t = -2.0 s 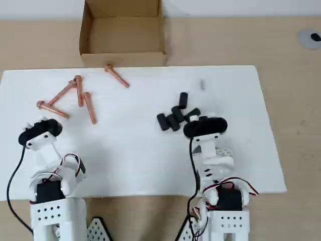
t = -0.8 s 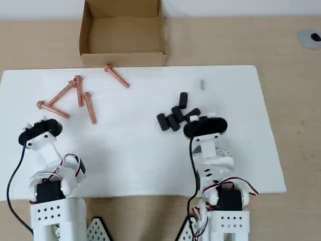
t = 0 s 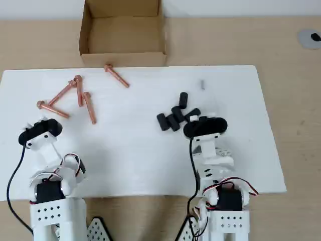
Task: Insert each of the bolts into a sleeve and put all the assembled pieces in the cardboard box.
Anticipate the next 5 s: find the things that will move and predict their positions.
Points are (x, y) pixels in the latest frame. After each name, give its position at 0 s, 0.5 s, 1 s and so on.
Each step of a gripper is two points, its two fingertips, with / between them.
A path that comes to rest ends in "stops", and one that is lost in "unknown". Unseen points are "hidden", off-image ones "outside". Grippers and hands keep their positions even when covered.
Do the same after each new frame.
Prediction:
left gripper: (65, 162)/(71, 159) (65, 162)/(71, 159) (65, 162)/(71, 159) (58, 156)/(64, 153) (50, 153)/(58, 151) (46, 151)/(57, 149) (45, 147)/(57, 145) (43, 144)/(57, 140) (39, 136)/(52, 131) (34, 128)/(46, 120) (30, 119)/(39, 110)
right gripper: (203, 144)/(209, 143) (203, 144)/(209, 143) (203, 144)/(209, 143) (205, 140)/(212, 139) (216, 133)/(224, 132) (218, 133)/(228, 131) (211, 137)/(221, 134) (204, 140)/(215, 136) (201, 143)/(212, 140) (200, 145)/(210, 143) (199, 148)/(208, 147)

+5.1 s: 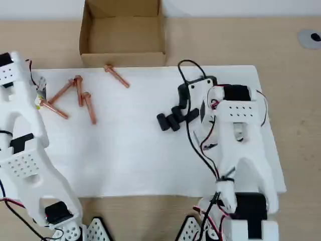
copper bolt: (53, 109) (51, 112) (52, 111) (52, 112) (51, 118) (54, 118) (58, 116) (59, 118) stops
left gripper: (29, 117)/(38, 108) (43, 118)/(50, 109) (45, 114)/(51, 109) (45, 111)/(50, 108) (45, 111)/(52, 109) (50, 113)/(59, 112) (54, 116)/(62, 115) (55, 118)/(63, 117) stops
right gripper: (199, 148)/(207, 148) (199, 148)/(206, 147) (198, 147)/(206, 147) (198, 147)/(206, 146) (197, 143)/(206, 142) (185, 125)/(197, 118) (173, 108)/(189, 103) (180, 104)/(197, 101) (183, 104)/(199, 102) (179, 103)/(196, 101) (176, 102)/(193, 100)

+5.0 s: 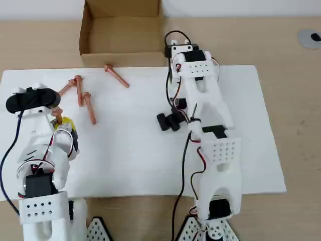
copper bolt: (59, 119) (59, 120) (59, 121) (57, 119) (48, 105) (39, 99) (41, 94) (59, 93) (85, 108) (98, 124) (103, 124)
black sleeve: (182, 101) (182, 101) (182, 101) (183, 100) hidden hidden hidden hidden (130, 127) (119, 136) (119, 136)
left gripper: (55, 119)/(63, 117) (55, 120)/(63, 118) (55, 121)/(63, 119) (53, 119)/(61, 117) (43, 103)/(52, 100) (34, 97)/(44, 93) (33, 91)/(44, 86) (50, 89)/(61, 84) (77, 104)/(90, 99) (90, 121)/(104, 118) (94, 119)/(108, 117)
right gripper: (176, 102)/(193, 100) (176, 102)/(191, 100) (177, 102)/(189, 100) (178, 95)/(189, 94) (182, 65)/(193, 62) (190, 45)/(205, 39) (187, 78)/(202, 72) (159, 119)/(171, 113) (124, 128)/(135, 120) (113, 137)/(123, 128) (112, 137)/(123, 128)

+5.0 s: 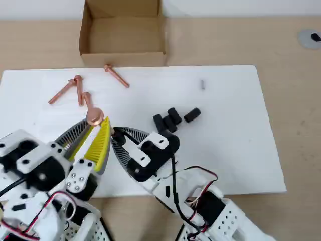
copper bolt: (103, 124) (105, 130) (107, 127) (109, 125) (110, 124) (111, 123) (110, 116) (110, 116) (91, 107) (94, 105) (101, 108)
black sleeve: (119, 136) (118, 134) (119, 134) (119, 134) (120, 135) (120, 135) (119, 136) (119, 135) (121, 128) stops
left gripper: (94, 119)/(108, 117) (95, 125)/(109, 123) (97, 122)/(111, 119) (101, 119)/(115, 117) (103, 118)/(116, 116) (104, 116)/(117, 115) (105, 112)/(117, 110) (104, 112)/(116, 110) (85, 103)/(97, 101) (87, 101)/(99, 98) (94, 103)/(106, 100)
right gripper: (112, 137)/(123, 128) (112, 136)/(122, 126) (113, 136)/(122, 126) (113, 136)/(123, 126) (114, 136)/(124, 126) (114, 137)/(124, 127) (113, 137)/(123, 127) (113, 137)/(123, 127) (115, 130)/(125, 120) stops

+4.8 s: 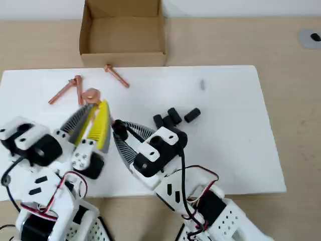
copper bolt: (100, 107) (103, 108) (105, 108) (107, 105) (105, 108) (104, 109) (104, 110) (108, 112) (114, 116) (119, 125) (122, 133)
left gripper: (93, 103)/(105, 100) (95, 103)/(107, 100) (98, 103)/(109, 100) (100, 101)/(110, 97) (98, 103)/(109, 99) (96, 104)/(108, 100) (96, 105)/(107, 101) (100, 106)/(111, 103) (105, 107)/(116, 105) (107, 108)/(122, 108) (101, 111)/(123, 113)

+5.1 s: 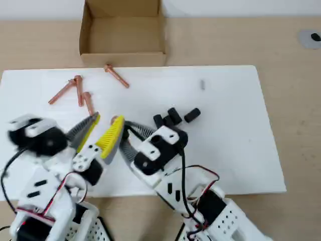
copper bolt: (122, 133) (140, 98) hidden hidden hidden hidden hidden hidden (153, 43) stops
black sleeve: (122, 131) (140, 97) hidden hidden hidden hidden hidden hidden (153, 45) stops
left gripper: (99, 112)/(122, 115) (59, 112)/(83, 106) (55, 115)/(79, 110) (58, 118)/(82, 115) (59, 124)/(83, 122) (58, 127)/(82, 125) (59, 129)/(82, 128) (54, 117)/(76, 115) (49, 106)/(71, 101) (48, 83)/(67, 88) (47, 85)/(61, 94)
right gripper: (116, 132)/(126, 122) (132, 96)/(145, 88) (135, 65)/(147, 59) (136, 34)/(147, 31) (142, 24)/(152, 22) (147, 33)/(157, 31) (147, 33)/(161, 30) (155, 38)/(170, 35) (164, 42)/(180, 40) (187, 60)/(205, 57) (218, 108)/(236, 101)

